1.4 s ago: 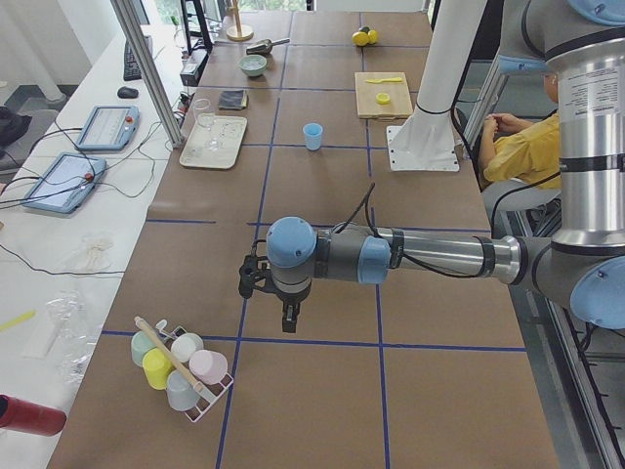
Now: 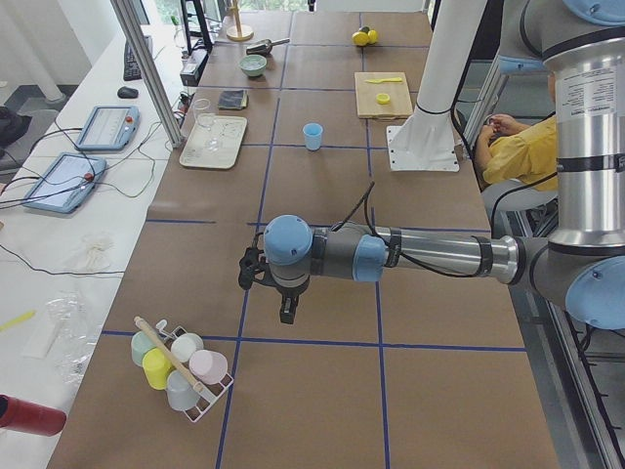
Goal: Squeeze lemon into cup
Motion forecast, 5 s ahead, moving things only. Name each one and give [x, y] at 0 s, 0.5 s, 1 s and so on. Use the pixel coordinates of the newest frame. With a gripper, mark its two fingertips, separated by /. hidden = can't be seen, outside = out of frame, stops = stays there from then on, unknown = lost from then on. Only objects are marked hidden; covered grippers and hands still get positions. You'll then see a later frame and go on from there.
robot's left gripper: [290, 315]/[297, 280] [291, 315]/[298, 280] [291, 315]/[298, 280] [289, 321]/[298, 286] [287, 320]/[296, 286] [289, 321]/[298, 287] [289, 321]/[298, 286] [289, 321]/[298, 286] [290, 322]/[299, 287] [295, 325]/[304, 290] [296, 325]/[305, 291]
robot's right gripper: [313, 15]/[310, 9] [325, 31]/[322, 26] [345, 64]/[341, 57] [368, 89]/[364, 80] [379, 99]/[375, 89] [383, 103]/[378, 92] [383, 105]/[379, 94] [382, 105]/[378, 96] stops

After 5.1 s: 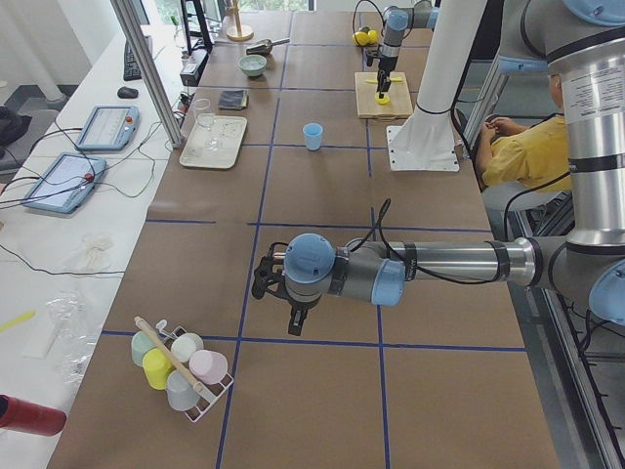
lemon slice: [382, 96] [377, 93] [373, 90] [369, 89] [364, 89] [346, 95] [329, 107] [315, 121] hidden hidden hidden
lemon slice: [382, 98] [377, 96] [372, 93] [368, 94] [363, 95] stops
robot's left gripper: [296, 325]/[305, 291] [297, 323]/[306, 289] [298, 321]/[307, 287] [300, 322]/[309, 288] [300, 323]/[309, 288] [300, 323]/[310, 289] [300, 323]/[309, 288] [300, 321]/[309, 287] [299, 321]/[309, 287] [299, 319]/[308, 284] [290, 304]/[301, 272]
robot's right gripper: [380, 100]/[378, 95] [379, 96]/[377, 91] [373, 90]/[372, 86] [370, 88]/[368, 83] [367, 91]/[366, 87] [347, 99]/[347, 94] [317, 112]/[319, 106] [310, 126]/[312, 119] [312, 129]/[314, 121] [311, 129]/[314, 119] [310, 111]/[312, 101]

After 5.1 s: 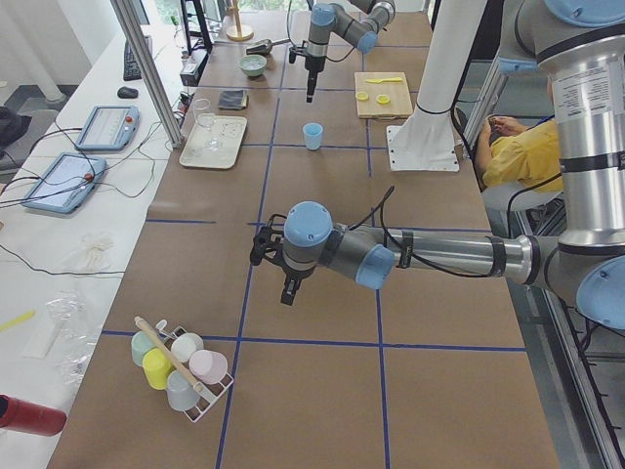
steel muddler with black tip: hidden hidden [306, 257] [306, 257] [306, 255] [303, 214] [301, 172] [299, 131] [298, 105] [298, 99] [300, 108]
robot's left gripper: [289, 298]/[300, 267] [286, 270]/[297, 244] [290, 267]/[297, 243] [294, 270]/[299, 250] [295, 265]/[298, 254] [286, 248]/[288, 241] [282, 189]/[285, 182] [290, 126]/[292, 120] [289, 96]/[292, 90] [291, 97]/[294, 91] [291, 107]/[294, 102]
robot's right gripper: [309, 106]/[310, 95] [306, 76]/[304, 65] [308, 59]/[304, 48] [311, 58]/[307, 48] [311, 57]/[308, 47] [311, 56]/[308, 46] [311, 53]/[308, 43] [313, 47]/[310, 38] stops

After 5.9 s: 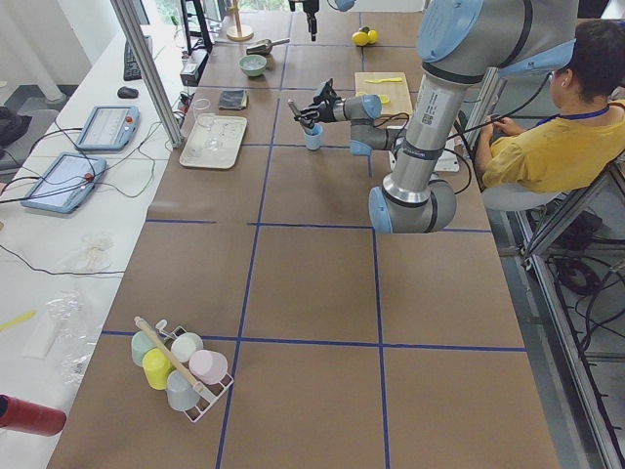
steel muddler with black tip: [304, 120] [301, 103] [299, 88] [296, 137] [297, 181] [299, 221] [301, 248] stops
robot's left gripper: [295, 120]/[298, 115] [296, 96]/[300, 92] [288, 86]/[293, 81] [285, 140]/[290, 135] [286, 200]/[289, 194] [284, 245]/[287, 239] [293, 256]/[294, 250] stops

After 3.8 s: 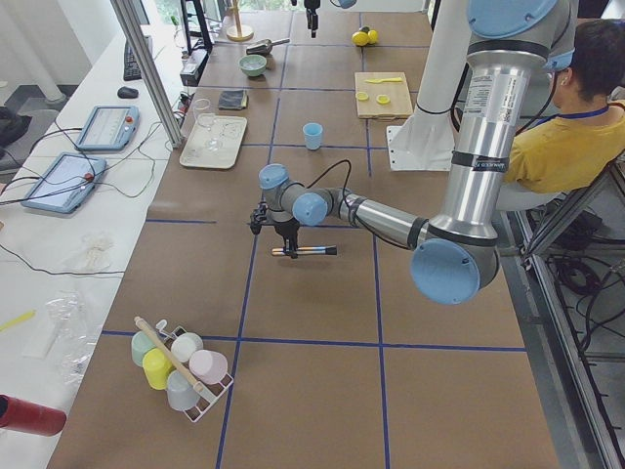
robot's left gripper: [295, 258]/[296, 252] [294, 258]/[295, 251] [294, 257]/[295, 251] [295, 257]/[296, 251] [295, 257]/[296, 251] [295, 258]/[296, 247] [292, 248]/[295, 234] [264, 257]/[274, 240] [255, 305]/[270, 276] [287, 329]/[298, 295] [293, 336]/[303, 301]
robot's right gripper: [313, 40]/[310, 32] [313, 40]/[310, 32] [313, 40]/[310, 32] [313, 39]/[310, 31] [314, 38]/[310, 30] [314, 37]/[310, 29] [314, 36]/[310, 28] [311, 26]/[307, 18] [315, 11]/[312, 3] [318, 7]/[316, 0] [318, 9]/[317, 1]

